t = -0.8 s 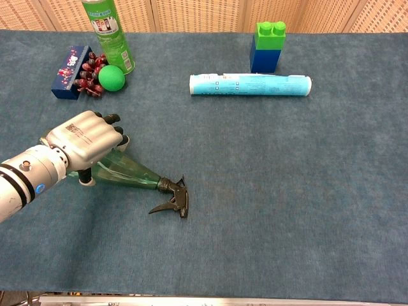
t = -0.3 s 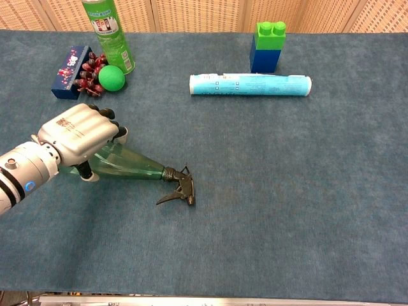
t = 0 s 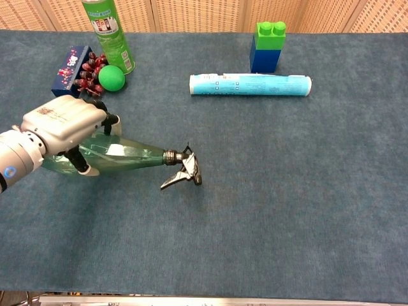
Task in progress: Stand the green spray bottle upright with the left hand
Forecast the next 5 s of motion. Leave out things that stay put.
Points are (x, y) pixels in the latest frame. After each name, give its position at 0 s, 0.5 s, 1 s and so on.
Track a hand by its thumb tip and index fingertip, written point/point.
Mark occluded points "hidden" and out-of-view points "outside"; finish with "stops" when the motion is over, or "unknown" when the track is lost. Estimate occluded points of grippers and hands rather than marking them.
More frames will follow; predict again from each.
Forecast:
green spray bottle: (112, 154) (121, 131) (108, 101) (90, 94) (78, 95) (65, 94) (59, 96) (58, 100) (56, 101) (52, 99) (49, 98)
left robot hand: (97, 173)/(117, 133) (109, 154)/(120, 113) (99, 128)/(104, 78) (84, 129)/(80, 77) (75, 131)/(62, 76) (67, 128)/(48, 78) (64, 129)/(42, 82) (63, 132)/(40, 86) (62, 131)/(38, 87) (59, 130)/(34, 85) (56, 129)/(30, 84)

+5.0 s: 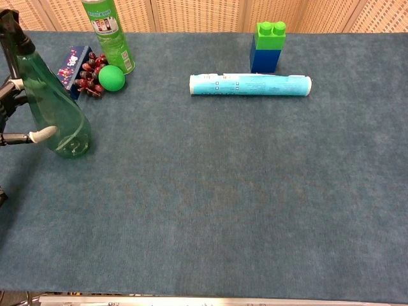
green spray bottle: (49, 98) (43, 101) (41, 104) stops
left robot hand: (56, 129)/(30, 84) (51, 128)/(20, 82) (49, 130)/(16, 84) (48, 131)/(13, 85) (43, 130)/(7, 81) (31, 128)/(2, 78) (10, 121)/(0, 73) outside outside outside outside

